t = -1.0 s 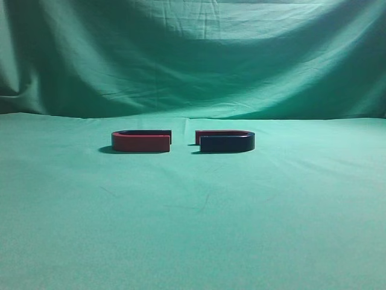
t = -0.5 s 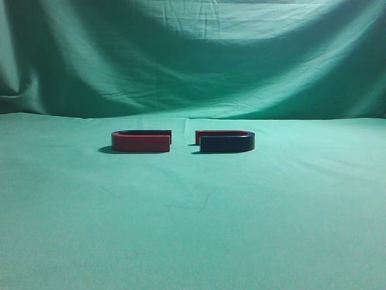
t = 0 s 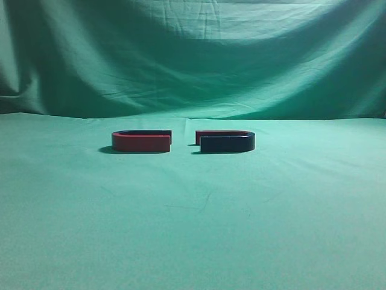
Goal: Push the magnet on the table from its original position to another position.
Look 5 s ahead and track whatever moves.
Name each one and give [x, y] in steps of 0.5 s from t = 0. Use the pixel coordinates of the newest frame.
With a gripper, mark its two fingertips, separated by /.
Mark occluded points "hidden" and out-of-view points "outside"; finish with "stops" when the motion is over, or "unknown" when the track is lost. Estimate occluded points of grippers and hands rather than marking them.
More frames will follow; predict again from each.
red and dark blue horseshoe magnet: [225, 141] [225, 141] [225, 141] [225, 141] [225, 141] [225, 141] [219, 141] [200, 140] stops
robot's right gripper: outside outside outside outside [292, 88]/[292, 88] [277, 127]/[277, 127] [258, 144]/[258, 144] [236, 139]/[236, 139] [238, 80]/[238, 80] outside outside

